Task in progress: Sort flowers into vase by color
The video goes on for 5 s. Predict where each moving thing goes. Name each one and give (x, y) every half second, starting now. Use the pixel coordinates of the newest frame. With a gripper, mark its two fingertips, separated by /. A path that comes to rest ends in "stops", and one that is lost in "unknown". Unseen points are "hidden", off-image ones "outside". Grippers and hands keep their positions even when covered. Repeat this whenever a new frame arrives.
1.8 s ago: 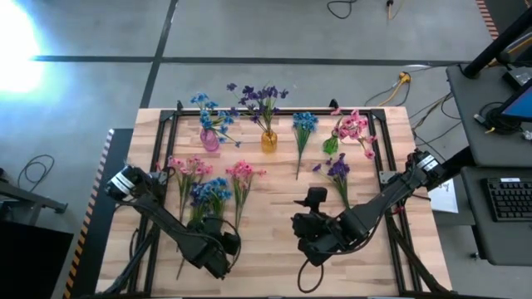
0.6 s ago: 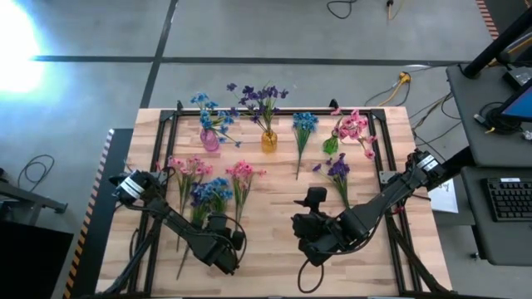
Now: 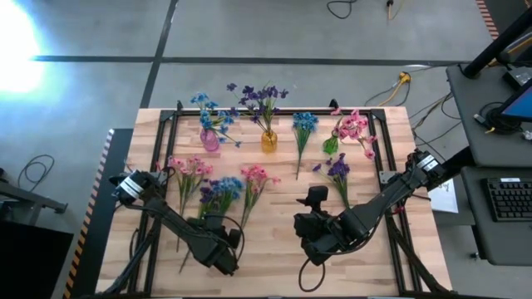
blue flower bunch: (222, 208) (227, 208) (239, 218) (266, 237) (281, 247) (273, 241) (262, 226) (262, 227) (262, 224) (262, 220) (262, 217)
robot's left gripper: (216, 224)/(216, 224) (220, 222)/(220, 222) (232, 225)/(232, 225) (248, 230)/(248, 230) (258, 233)/(258, 233) (262, 229)/(262, 229) (263, 227)/(263, 227) (268, 227)/(268, 227) (267, 220)/(267, 220) (267, 219)/(267, 219) (265, 213)/(267, 220)
robot's right gripper: (295, 215)/(297, 200) (297, 215)/(299, 201) (286, 225)/(288, 211) (275, 230)/(277, 216) (296, 225)/(297, 211) (295, 228)/(297, 213) (273, 228)/(275, 212) (268, 233)/(268, 216) (269, 232)/(269, 216) (261, 226)/(261, 212) (261, 220)/(261, 219)

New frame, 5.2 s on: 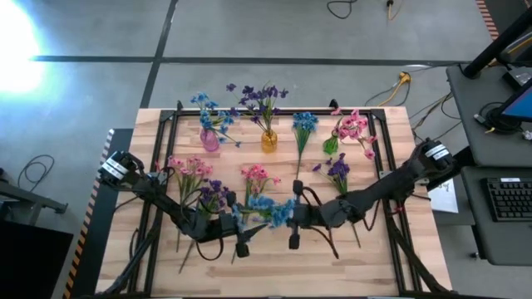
blue flower bunch: (261, 215) (262, 211) (263, 206) (263, 202) (263, 199) (256, 190) (246, 180) (224, 160) (192, 130) (182, 117) (178, 110)
robot's left gripper: (265, 210)/(268, 223) (268, 199)/(273, 214) (276, 195)/(279, 209) (277, 192)/(280, 203) (280, 196)/(281, 199) (279, 193)/(279, 193) (266, 182)/(266, 182) (232, 152)/(232, 152) (196, 124)/(196, 124) (185, 114)/(185, 114) (181, 108)/(181, 108)
robot's right gripper: (265, 212)/(266, 211) (277, 204)/(277, 203) (277, 204)/(277, 203) (276, 202)/(276, 201) (275, 205)/(277, 198) (276, 208)/(278, 195) (279, 206)/(283, 189) stops

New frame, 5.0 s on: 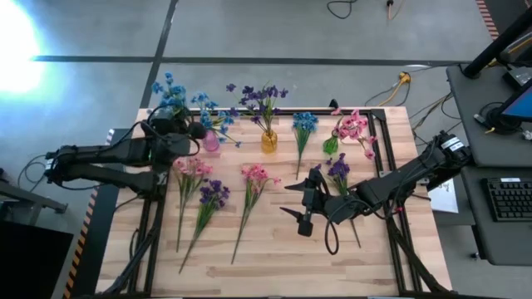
blue flower bunch: (178, 110) (186, 102) (189, 98) (190, 98) (192, 99) (197, 101) (199, 103) (200, 104) (200, 105) stops
robot's left gripper: (181, 108)/(181, 108) (191, 101)/(191, 101) (193, 98)/(193, 98) (192, 98)/(192, 98) (194, 101)/(194, 101) (197, 103)/(197, 103) (201, 105)/(201, 105) (201, 105)/(201, 105) (198, 105)/(203, 106) (193, 107)/(203, 110) (187, 109)/(200, 114)

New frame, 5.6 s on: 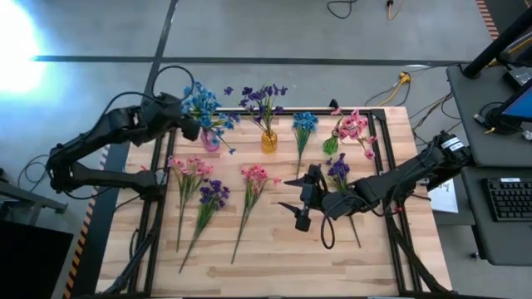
purple flower bunch: (342, 189) (342, 189) (342, 189) (342, 189) (341, 189) (339, 190) (327, 205) (292, 169) (292, 117) (290, 107) (286, 104)
robot's left gripper: (179, 110)/(192, 116) (182, 120)/(193, 129) (181, 132)/(190, 143) (194, 158)/(199, 171) (196, 188)/(197, 201) (207, 219)/(207, 235) (218, 233)/(219, 248) (226, 224)/(229, 238) (232, 213)/(237, 227) stops
robot's right gripper: (279, 201)/(283, 183) (289, 210)/(295, 195) (322, 214)/(334, 205) (340, 212)/(355, 206) (341, 198)/(352, 194) (343, 200)/(343, 200) (333, 215)/(333, 215) (290, 183)/(290, 183) (286, 124)/(286, 124) (277, 117)/(277, 117) (278, 113)/(278, 113)

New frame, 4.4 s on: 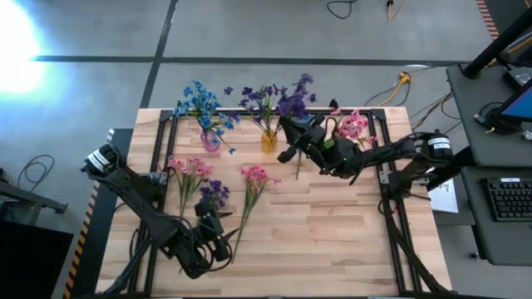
purple flower bunch: (291, 108) (286, 105) (285, 101) (285, 100) (283, 101) (282, 101) (274, 115) (273, 118) (272, 122) stops
robot's left gripper: (233, 214)/(239, 227) (234, 211)/(240, 225) (235, 212)/(241, 225) (235, 211)/(241, 224) (235, 211)/(241, 224) (235, 210)/(241, 224) (235, 210)/(241, 223) (235, 210)/(241, 223) (235, 210)/(241, 223) (235, 221)/(240, 234) (211, 225)/(219, 236)
robot's right gripper: (281, 117)/(281, 117) (278, 114)/(278, 114) (278, 106)/(278, 106) (277, 106)/(278, 106) (276, 108)/(276, 108) (275, 108)/(276, 108) (269, 116)/(274, 112) (265, 126)/(274, 119) (265, 136)/(277, 126) (266, 146)/(279, 136) (265, 163)/(277, 151)

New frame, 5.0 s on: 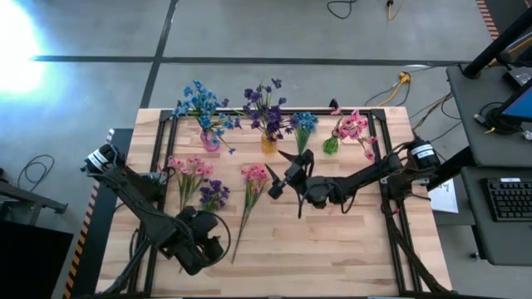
pink flower bunch: (251, 199) (251, 199) (251, 199) (251, 199) (253, 201) (258, 204) (261, 207) (258, 210) (256, 219) (254, 223) (254, 223)
robot's left gripper: (211, 225)/(219, 236) (199, 223)/(208, 231) (204, 222)/(214, 229) (225, 220)/(235, 227) (234, 221)/(244, 228) (241, 223)/(248, 228) (243, 225)/(243, 226) (240, 223)/(240, 223) (234, 225)/(234, 225) (243, 227)/(244, 230) (241, 224)/(249, 236)
robot's right gripper: (265, 163)/(277, 151) (265, 172)/(276, 159) (266, 186)/(275, 172) (276, 209)/(282, 195) (281, 220)/(285, 206) (281, 220)/(285, 205) (283, 220)/(288, 206) (296, 221)/(300, 207) (313, 227)/(316, 212) (315, 231)/(318, 216) (316, 230)/(319, 215)

